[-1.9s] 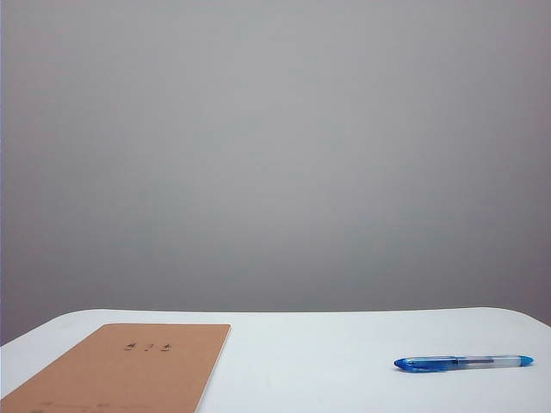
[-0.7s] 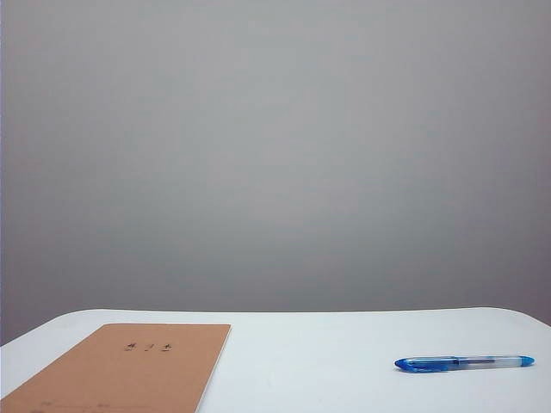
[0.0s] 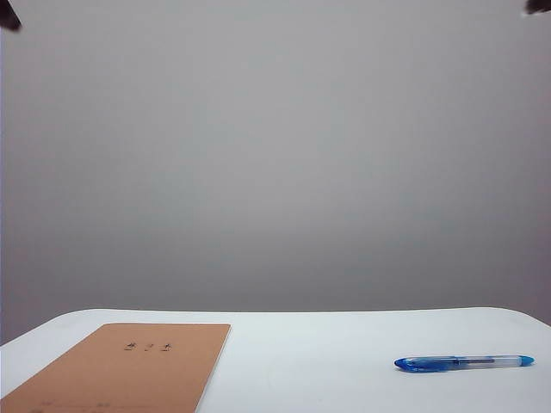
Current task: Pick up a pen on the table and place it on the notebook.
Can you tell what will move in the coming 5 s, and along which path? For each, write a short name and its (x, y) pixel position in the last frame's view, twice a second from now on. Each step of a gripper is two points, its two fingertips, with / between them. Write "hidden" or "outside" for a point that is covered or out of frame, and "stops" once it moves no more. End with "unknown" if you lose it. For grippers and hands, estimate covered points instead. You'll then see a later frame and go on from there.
blue pen: (464, 363) (464, 363) (464, 363) (464, 363) (464, 363) (456, 353) (440, 312) (289, 247) (161, 263) (143, 324) (137, 353)
robot's left gripper: (24, 34)/(24, 34) (100, 81)/(100, 81) (158, 104)/(158, 104) (176, 107)/(176, 107) (176, 127)/(176, 127) (176, 127)/(176, 127) (176, 127)/(176, 127) (118, 88)/(118, 88) (17, 60)/(17, 60) (14, 62)/(14, 62) (3, 68)/(3, 68)
robot's right gripper: outside (515, 73)/(522, 74) (477, 204)/(480, 202) (466, 313)/(457, 298) (475, 345)/(458, 323) (466, 369)/(459, 357) (458, 355)/(457, 353) (287, 216)/(289, 216) (158, 266)/(164, 266) (125, 357)/(133, 357) (113, 359)/(143, 356)

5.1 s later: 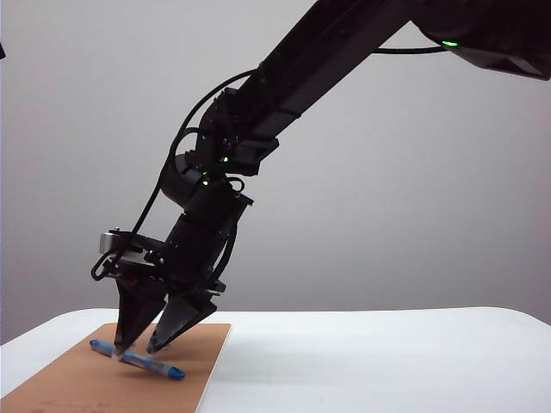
robot's left gripper: (3, 68)/(3, 68) (27, 2)/(27, 2) outside outside outside outside outside outside outside outside outside
robot's right gripper: (113, 359)/(146, 356) (182, 164)/(191, 167) outside outside outside outside outside outside outside stops

